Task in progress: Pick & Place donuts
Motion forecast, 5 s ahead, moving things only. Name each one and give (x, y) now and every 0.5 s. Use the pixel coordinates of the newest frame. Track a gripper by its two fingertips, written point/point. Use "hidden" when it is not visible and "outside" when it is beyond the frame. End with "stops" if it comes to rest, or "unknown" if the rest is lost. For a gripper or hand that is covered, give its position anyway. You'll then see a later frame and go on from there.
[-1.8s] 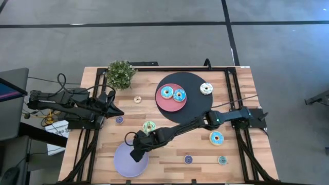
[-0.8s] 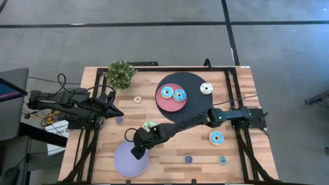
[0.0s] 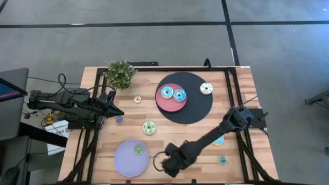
small purple donut: hidden hidden (189, 159) hidden hidden hidden hidden hidden (144, 154) hidden hidden
robot's right gripper: (175, 164)/(180, 156) (192, 175)/(199, 169) (187, 168)/(194, 163) (185, 163)/(192, 157) (183, 162)/(190, 157) (184, 162)/(190, 158) (183, 161)/(188, 157) (148, 153)/(152, 150) (142, 156)/(146, 154) (134, 165)/(137, 162) (141, 160)/(146, 157)

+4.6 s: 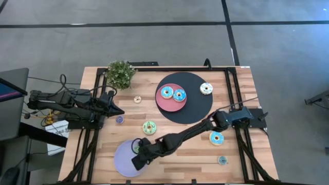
robot's left gripper: (125, 113)/(125, 113) (124, 113)/(124, 113) (124, 113)/(124, 113) (124, 113)/(124, 113) (124, 113)/(124, 113) (127, 108)/(127, 110) (133, 91)/(137, 98) (141, 93)/(147, 99) (141, 91)/(146, 98) (142, 93)/(148, 98) (144, 108)/(151, 111)
robot's right gripper: (137, 163)/(141, 160) (141, 160)/(146, 157) (139, 160)/(145, 156) (139, 160)/(146, 155) (141, 158)/(147, 152) (160, 149)/(160, 148) (190, 134)/(191, 134) (204, 123)/(204, 123) (209, 111)/(209, 111) (213, 109)/(213, 109) (213, 109)/(213, 109)

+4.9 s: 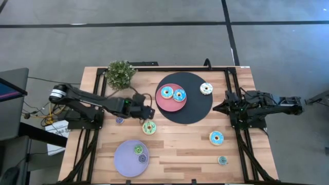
large green striped donut: (149, 127) (149, 127) (149, 127) (149, 127) (149, 127) (155, 122) (168, 109) (169, 106) (168, 104) stops
robot's left gripper: (144, 104)/(151, 107) (143, 117)/(150, 120) (145, 120)/(151, 124) (144, 121)/(150, 125) (143, 123)/(149, 128) (144, 126)/(148, 129) (164, 106)/(168, 109) (166, 101)/(170, 104) (163, 99)/(167, 102) (163, 99)/(167, 102) (160, 98)/(167, 103)

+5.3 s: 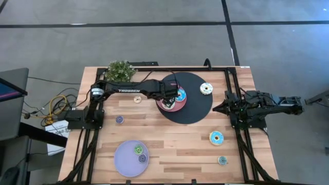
robot's left gripper: (158, 92)/(165, 98) (155, 102)/(156, 103) (144, 100)/(146, 101) (140, 101)/(149, 103) (133, 98)/(144, 98) (132, 101)/(142, 101) (134, 101)/(143, 101) (135, 100)/(142, 101) (136, 101)/(141, 102) (139, 108)/(144, 110) (135, 135)/(141, 137)

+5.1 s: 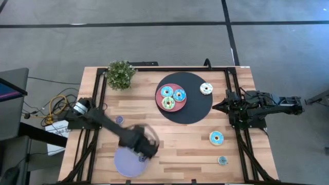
robot's left gripper: (136, 143)/(142, 144) (124, 158)/(131, 159) (132, 163)/(136, 169) (132, 165)/(134, 171) (131, 167)/(133, 174) (130, 164)/(135, 172) (141, 149)/(149, 154) (124, 131)/(133, 132) (114, 121)/(124, 122) (114, 118)/(123, 118) (113, 117)/(124, 118)

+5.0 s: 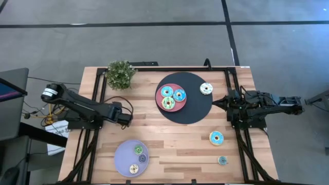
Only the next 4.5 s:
robot's left gripper: (113, 117)/(124, 118) (115, 119)/(124, 121) (116, 120)/(124, 122) (121, 121)/(128, 122) (128, 138)/(135, 138) (128, 160)/(136, 160) (120, 158)/(128, 159) (118, 161)/(126, 163) stops

